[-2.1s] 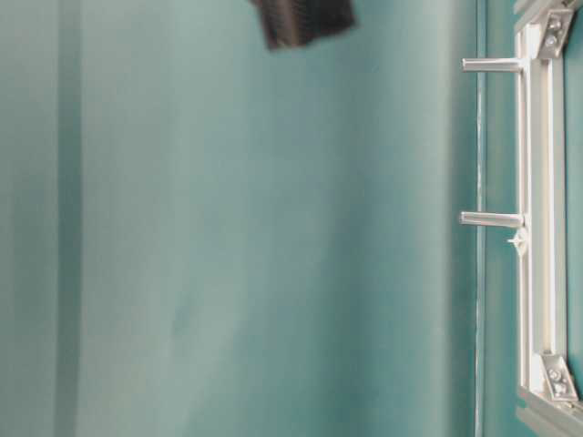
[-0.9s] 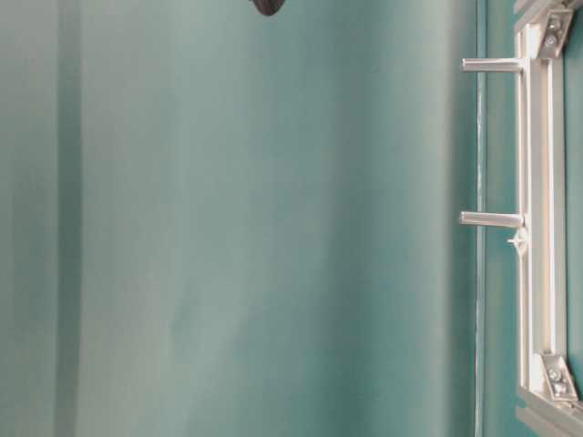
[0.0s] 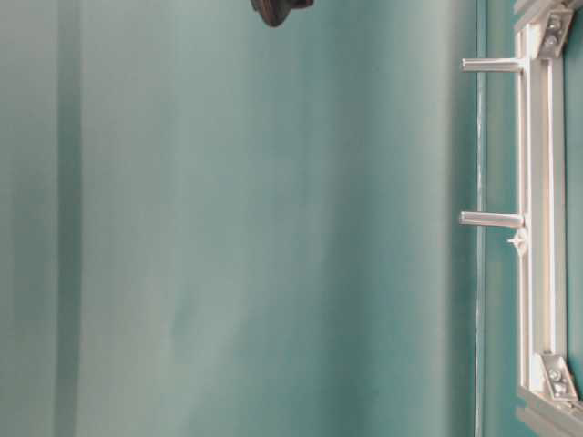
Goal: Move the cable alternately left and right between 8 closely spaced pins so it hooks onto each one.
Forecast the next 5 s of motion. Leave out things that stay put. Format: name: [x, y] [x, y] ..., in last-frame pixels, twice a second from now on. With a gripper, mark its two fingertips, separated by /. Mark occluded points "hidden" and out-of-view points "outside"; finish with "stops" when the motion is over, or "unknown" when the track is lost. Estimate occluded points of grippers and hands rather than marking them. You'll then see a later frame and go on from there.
robot's right gripper: outside outside [564, 8]/outside [572, 145]/[575, 125] outside outside outside outside outside outside outside

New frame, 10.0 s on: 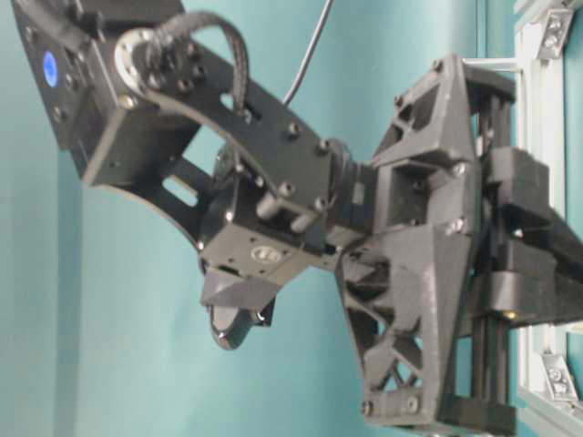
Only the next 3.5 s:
white cable: hidden [567, 342] [568, 359] hidden hidden hidden hidden hidden
robot's right gripper: outside [569, 341]/[572, 318] [557, 424]/[562, 402] outside outside outside outside outside

